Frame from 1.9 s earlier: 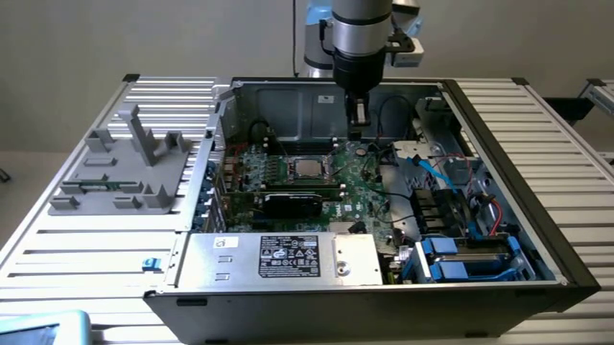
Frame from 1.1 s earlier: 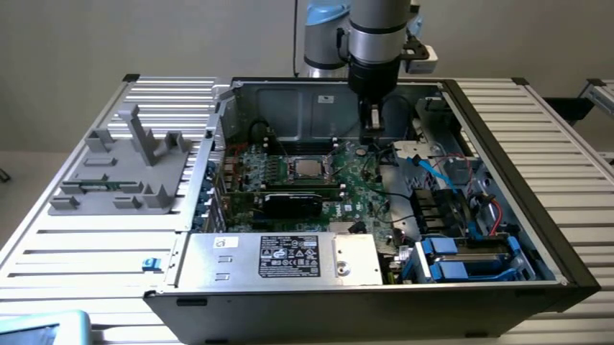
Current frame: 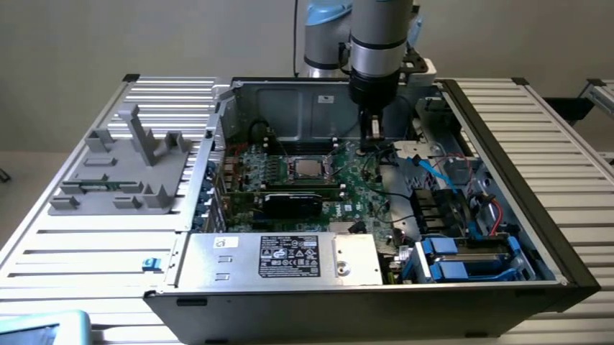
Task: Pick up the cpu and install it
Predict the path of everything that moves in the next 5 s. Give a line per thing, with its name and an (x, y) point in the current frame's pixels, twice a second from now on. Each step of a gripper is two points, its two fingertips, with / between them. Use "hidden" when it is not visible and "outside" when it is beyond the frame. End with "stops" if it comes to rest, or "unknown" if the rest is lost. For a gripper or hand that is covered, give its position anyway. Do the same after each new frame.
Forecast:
metal CPU socket cover: (331, 158) (331, 158) (331, 158) (329, 157) (327, 157) (325, 157) (322, 158) (317, 159) (311, 161) (310, 163) (308, 165)
gripper: (366, 150)/(366, 150) (364, 153)/(363, 152) (357, 154)/(357, 153) (349, 154)/(349, 153) (341, 153)/(341, 152) (332, 153)/(332, 152) (326, 153)/(326, 152) (317, 153)/(317, 153) (306, 156)/(306, 155) (298, 158)/(298, 158) (292, 161)/(292, 160)

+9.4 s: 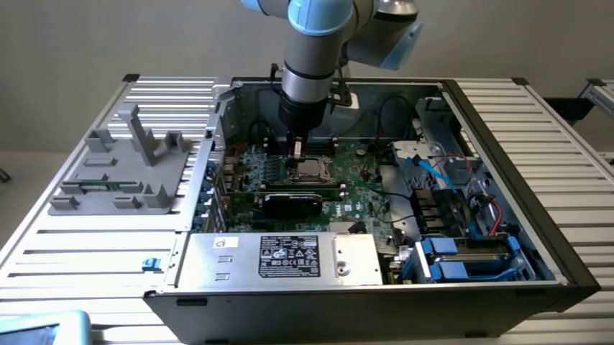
gripper: (291, 167)/(291, 166) (291, 167)/(291, 166) (289, 167)/(289, 166) (287, 165)/(287, 164) (284, 160)/(285, 159) (282, 156)/(282, 155) (281, 150)/(281, 149) (280, 143)/(280, 142) (280, 139)/(280, 138) (280, 139)/(280, 138) (272, 137)/(272, 137)

